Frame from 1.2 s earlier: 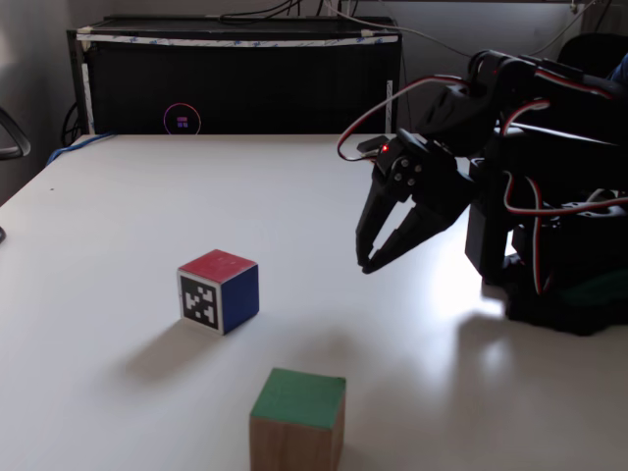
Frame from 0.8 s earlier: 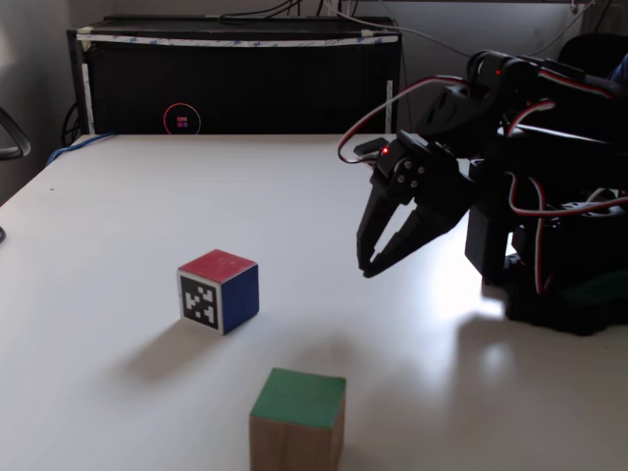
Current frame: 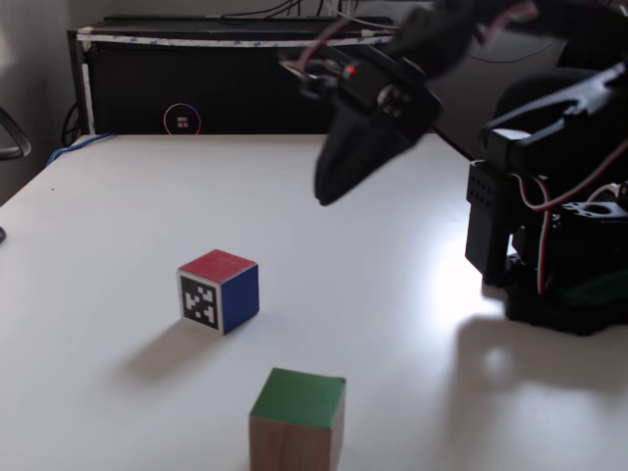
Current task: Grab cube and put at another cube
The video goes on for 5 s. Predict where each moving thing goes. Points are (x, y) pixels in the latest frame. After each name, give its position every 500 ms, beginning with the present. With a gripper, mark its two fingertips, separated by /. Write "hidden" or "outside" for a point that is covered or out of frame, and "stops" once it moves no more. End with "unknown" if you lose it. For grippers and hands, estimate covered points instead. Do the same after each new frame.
wooden cube with green top: (297, 427) (297, 427) (297, 427) (297, 427) (297, 427) (297, 427) (297, 427) (297, 427) (292, 422) (258, 285) (250, 207)
gripper: (322, 207)/(321, 206) (329, 200)/(322, 201) (324, 230)/(311, 261) (305, 341)/(276, 408) (333, 354)/(314, 437) (320, 362)/(296, 444) (319, 395)/outside (313, 414)/outside (309, 417)/outside (285, 308)/(248, 340) (264, 172)/(213, 173)

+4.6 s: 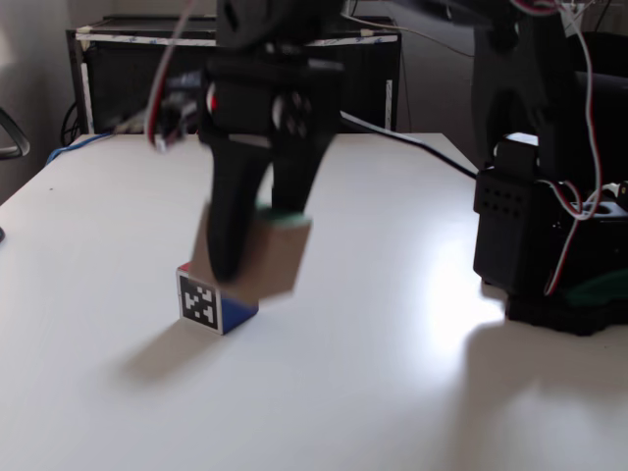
wooden cube with green top: (250, 251) (250, 195) (244, 180) (230, 211) (220, 223) (218, 229) (221, 237) stops
gripper: (277, 272)/(234, 295) (268, 169)/(217, 170) (270, 197)/(220, 203) (251, 226)/(200, 234) (244, 237)/(193, 246) (239, 242)/(188, 251) (247, 248)/(194, 261) (250, 246)/(173, 267) (283, 186)/(197, 190) (324, 47)/outside (317, 164)/(306, 152)

